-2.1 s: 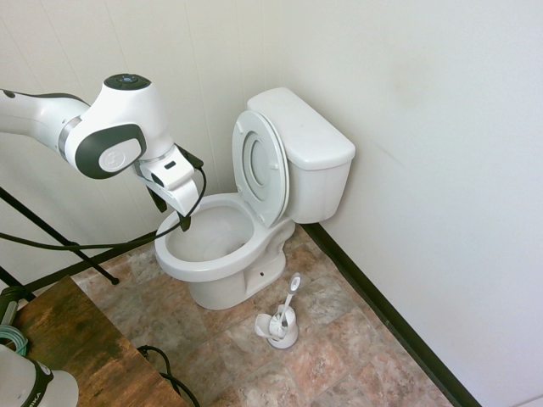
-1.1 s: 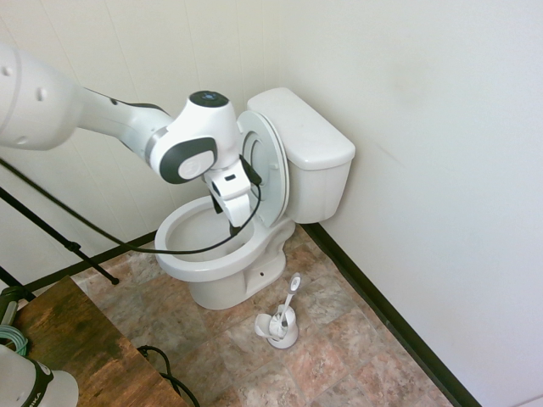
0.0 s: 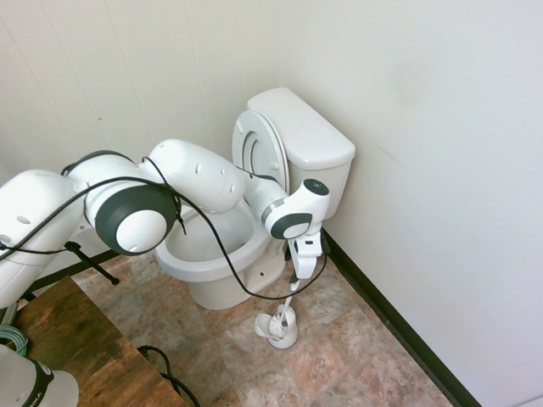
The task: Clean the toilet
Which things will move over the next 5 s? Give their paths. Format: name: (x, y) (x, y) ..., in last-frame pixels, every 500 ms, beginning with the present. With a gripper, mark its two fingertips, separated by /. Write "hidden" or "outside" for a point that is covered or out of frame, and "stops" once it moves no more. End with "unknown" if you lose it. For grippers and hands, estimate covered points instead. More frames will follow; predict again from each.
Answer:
white toilet brush: (284, 308) (284, 308) (284, 308) (284, 308) (283, 308) (281, 307) (276, 307) (267, 296) (255, 276) (238, 251) (215, 222)
robot gripper: (287, 260)/(293, 282) (289, 271)/(295, 293) (291, 278)/(296, 298) (291, 282)/(294, 294) (290, 287)/(291, 292) (286, 287)/(288, 292) (277, 291)/(279, 295) (263, 279)/(266, 283) (245, 256)/(249, 260) (225, 230)/(229, 234) (201, 200)/(205, 204)

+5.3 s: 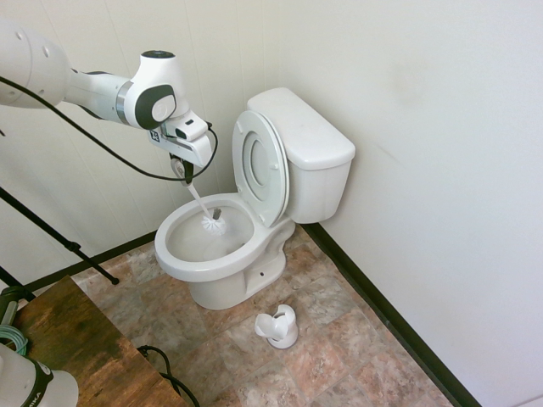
white toilet brush: (200, 202) (214, 202) (227, 209) (217, 210) (202, 219) (202, 235) (203, 251) (216, 246) (211, 238) (218, 242) (228, 247)
robot gripper: (185, 180)/(189, 183) (201, 184)/(204, 187) (213, 191)/(216, 194) (205, 187)/(209, 190) (183, 197)/(186, 200) (181, 222)/(184, 226) (182, 249)/(186, 254) (201, 244)/(203, 248) (196, 226)/(199, 229) (204, 224)/(208, 227) (215, 225)/(219, 228)

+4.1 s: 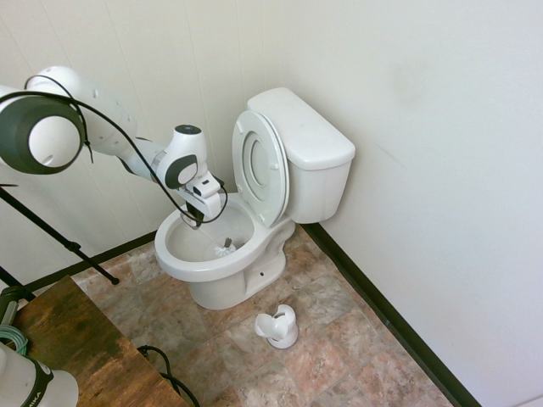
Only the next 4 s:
white toilet brush: (210, 237) (219, 242) (229, 247) (240, 254) (257, 282) (263, 291) (268, 301) (273, 310) (277, 314)
robot gripper: (195, 223)/(199, 226) (206, 224)/(210, 227) (217, 225)/(221, 228) (228, 228)/(232, 231) (251, 258)/(255, 261) (259, 269)/(262, 273) (267, 280)/(270, 284) (274, 290)/(277, 294) (278, 293)/(281, 298)

